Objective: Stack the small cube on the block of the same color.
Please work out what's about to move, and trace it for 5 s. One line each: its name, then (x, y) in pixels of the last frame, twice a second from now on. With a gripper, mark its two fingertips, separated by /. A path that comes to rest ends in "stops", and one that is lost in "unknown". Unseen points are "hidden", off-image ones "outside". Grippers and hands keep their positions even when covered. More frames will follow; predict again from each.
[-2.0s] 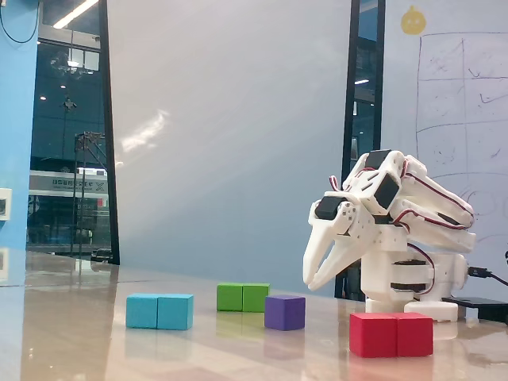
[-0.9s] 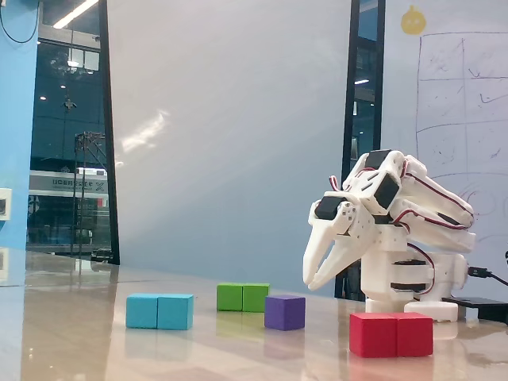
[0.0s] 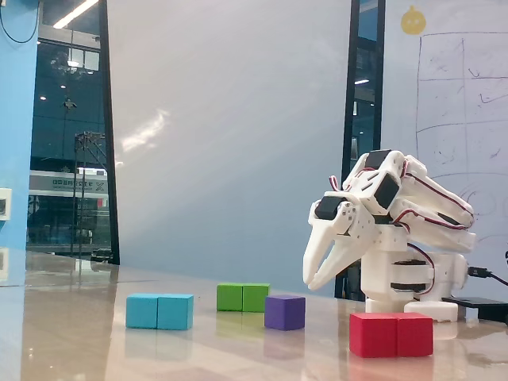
gripper: (310, 287)/(310, 287) (310, 287)/(310, 287) (309, 284)/(309, 284) (296, 209)/(296, 209) (241, 109)/(241, 109) (259, 152)/(259, 151) (266, 175)/(266, 175) (244, 177)/(244, 177) (280, 171)/(280, 171) (236, 174)/(236, 174) (282, 170)/(282, 170)

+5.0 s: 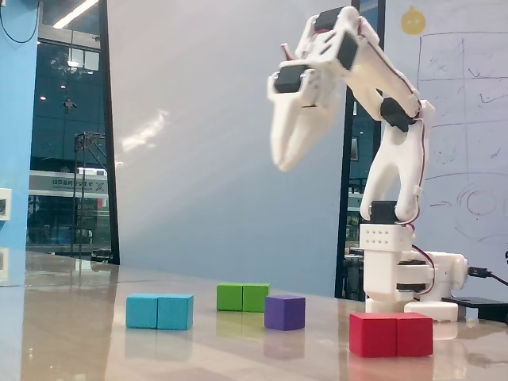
gripper: (282, 170)/(282, 170) (240, 174)/(240, 174) (265, 169)/(265, 169) (292, 153)/(292, 153) (302, 208)/(302, 208) (293, 242)/(293, 242) (304, 255)/(304, 255) (311, 275)/(311, 275) (310, 275)/(310, 275) (307, 289)/(307, 289) (309, 289)/(309, 289)

